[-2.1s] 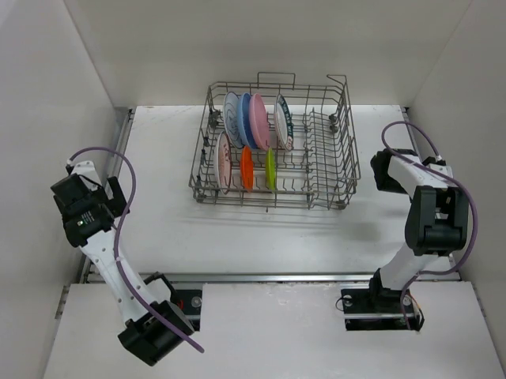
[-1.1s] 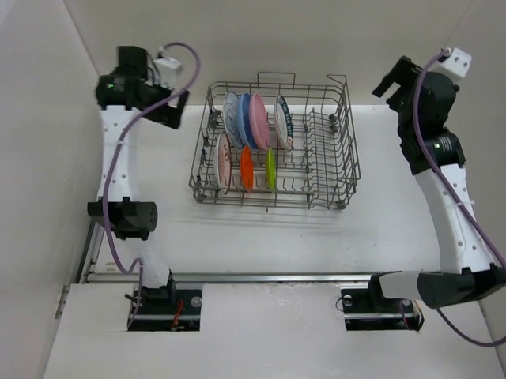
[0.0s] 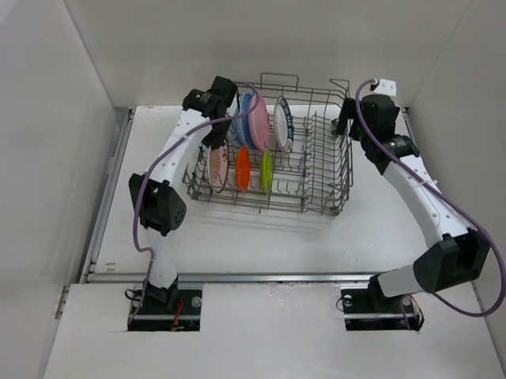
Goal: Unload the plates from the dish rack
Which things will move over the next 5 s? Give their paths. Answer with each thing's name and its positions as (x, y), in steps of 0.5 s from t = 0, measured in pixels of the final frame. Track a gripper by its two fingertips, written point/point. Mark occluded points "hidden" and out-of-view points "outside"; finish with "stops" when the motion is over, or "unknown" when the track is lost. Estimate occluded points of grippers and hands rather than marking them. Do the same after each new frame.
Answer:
wire dish rack: (270, 148) (267, 150) (265, 149) (264, 145) (270, 140) (274, 139) stops
white plate with orange sunburst: (218, 164) (215, 160) (211, 146) (195, 120) (147, 159) (152, 188) (155, 200) (157, 210) (160, 206) stops
white plate with green lettered rim: (284, 125) (283, 126) (282, 125) (281, 122) (283, 116) (285, 115) stops
small lime green plate: (266, 171) (264, 172) (262, 171) (259, 166) (265, 161) (270, 160) stops
small orange plate: (243, 168) (240, 168) (238, 167) (237, 163) (243, 159) (247, 159) stops
robot's left gripper: (212, 147)/(215, 148) (212, 141)/(215, 142) (204, 124)/(208, 125) (175, 97)/(179, 98) (126, 152)/(128, 152) (140, 194)/(143, 194) (133, 195)/(140, 193) (122, 198)/(136, 194) (142, 174)/(157, 172) (187, 156)/(205, 157) (201, 168)/(204, 168)
robot's right gripper: (344, 122)/(373, 128) (334, 134)/(362, 138) (341, 135)/(355, 136) (340, 129)/(351, 128) (344, 114)/(354, 109) (345, 109)/(370, 96) (308, 80)/(337, 70) (271, 125)/(293, 121) (278, 113)/(280, 113) (277, 115)/(278, 115) (280, 112)/(281, 112)

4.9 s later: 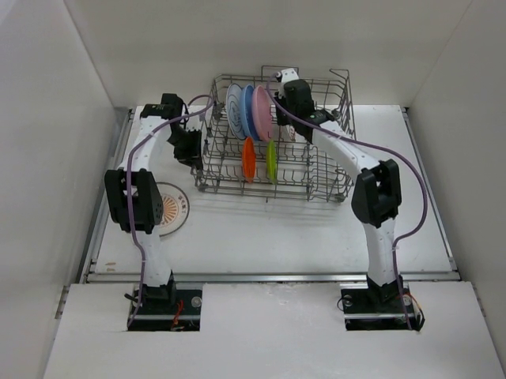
white plate with green lettered rim: (287, 114) hidden (253, 113) hidden hidden (213, 228) (188, 208) (168, 194) (161, 196) (163, 205) (160, 207)
robot's left gripper: (201, 168)/(204, 168) (203, 168)/(206, 168) (203, 168)/(206, 168) (194, 159)/(210, 158) (188, 153)/(208, 153) (187, 150)/(206, 151) (95, 138)/(131, 132) (79, 157)/(119, 146) (87, 159)/(126, 149) (97, 165)/(134, 155) (99, 166)/(136, 157)
robot's right gripper: (279, 113)/(280, 112) (288, 82)/(290, 81) (258, 131)/(259, 130) (246, 242)/(247, 241) (246, 246)/(247, 244) (219, 242)/(219, 240) (183, 233)/(183, 231) (166, 215)/(166, 213) (160, 216)/(160, 214) (163, 226)/(163, 222) (160, 235)/(164, 209)

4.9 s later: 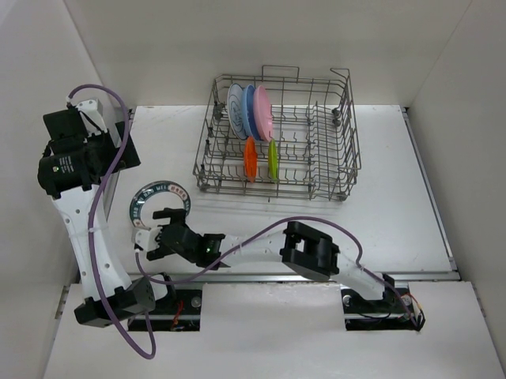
white plate with thin dark rings: (236, 112) (236, 112) (236, 112) (236, 112) (236, 112) (236, 112) (236, 112) (236, 110) (234, 103) (222, 82) (166, 116)
robot's left gripper: (100, 166)/(136, 157) (103, 158)/(139, 149) (169, 120)/(194, 123) (224, 105)/(249, 117) (226, 106)/(251, 115) (217, 85)/(246, 92) (217, 109)/(242, 112) (227, 116)/(241, 117) (229, 119)/(232, 119) (218, 87)/(221, 88) (133, 122)/(136, 122)
robot's right gripper: (160, 236)/(164, 210) (170, 231)/(181, 197) (295, 105)/(325, 101) (341, 113)/(367, 120) (339, 117)/(365, 122) (336, 117)/(362, 122) (337, 117)/(362, 122) (337, 117)/(362, 121) (341, 118)/(361, 121) (341, 118)/(361, 121) (335, 118)/(359, 120)

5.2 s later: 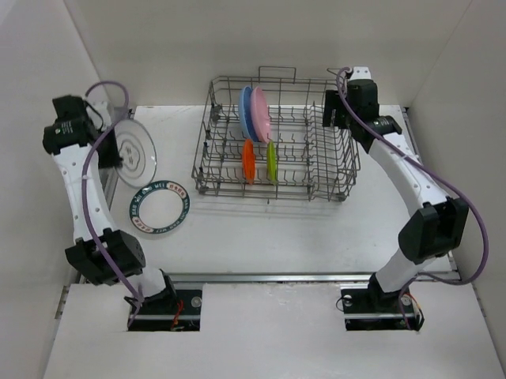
white plate with thin dark rings: (134, 153) (154, 197) (158, 201) (162, 205) stops
pink plate: (260, 115) (260, 115) (260, 115) (260, 115) (261, 114) (272, 90) (280, 73) (224, 195) (244, 231) (247, 234) (247, 234)
robot's left gripper: (119, 164)/(122, 164) (137, 207)/(141, 206) (129, 215)/(147, 212) (121, 212)/(143, 211) (121, 208)/(143, 206) (123, 205)/(145, 204) (122, 203)/(145, 201) (123, 202)/(146, 199) (123, 207)/(147, 205) stops
robot's right gripper: (325, 116)/(351, 116) (305, 120)/(330, 116) (282, 122)/(305, 116) (251, 123)/(267, 118) (252, 117)/(254, 117) (254, 115)/(256, 115) (271, 66)/(272, 66) (224, 238)/(224, 237) (239, 266)/(241, 255) (210, 232)/(225, 203) (229, 103)/(256, 98)

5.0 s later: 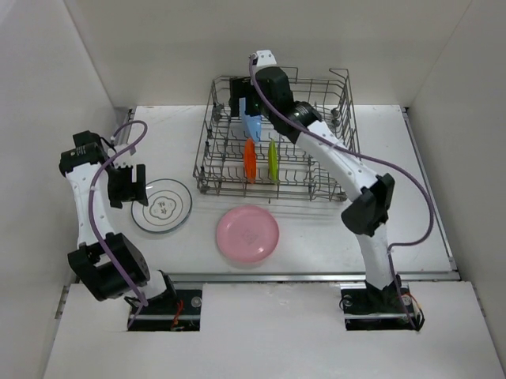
blue plate: (251, 114) (251, 113) (250, 91) (244, 92) (234, 202) (250, 227) (254, 233) stops
small lime green plate: (273, 160) (273, 160) (273, 160) (273, 160) (273, 160) (273, 160) (273, 160) (273, 160) (274, 157) (282, 137) (290, 182)
robot's left gripper: (123, 206)/(147, 203) (127, 197)/(149, 193) (128, 196)/(150, 192) (122, 193)/(147, 191) (118, 194)/(144, 192) (116, 199)/(144, 198) (116, 202)/(144, 201) (120, 209)/(147, 208) (121, 210)/(148, 209) (123, 210)/(149, 208) (124, 204)/(150, 200)
robot's right gripper: (229, 103)/(256, 98) (236, 120)/(241, 119) (241, 100)/(242, 100) (225, 120)/(227, 118) (247, 232)/(248, 230) (244, 250)/(251, 234) (225, 226)/(242, 200) (256, 147)/(274, 144) (268, 156)/(270, 156) (279, 143)/(281, 142) (300, 210)/(302, 209)

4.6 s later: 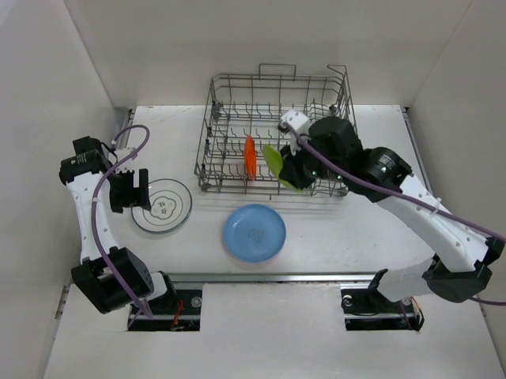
small lime green plate: (281, 167) (294, 188) (307, 208) (317, 223) (317, 222) (317, 222) (317, 222) (317, 222) (317, 222) hidden hidden
small orange plate: (250, 157) (250, 157) (250, 157) (250, 157) (250, 157) (253, 144) (261, 156) (284, 199) (322, 217) (324, 220) (323, 222)
robot's right gripper: (280, 174)/(282, 172) (305, 219)/(307, 218) (299, 223)/(310, 220) (258, 207)/(279, 197) (229, 153)/(251, 149) (246, 157)/(249, 157) (263, 120)/(266, 119) (291, 217)/(294, 215) (307, 221)/(324, 213) (285, 204)/(311, 197) (325, 159)/(355, 165)

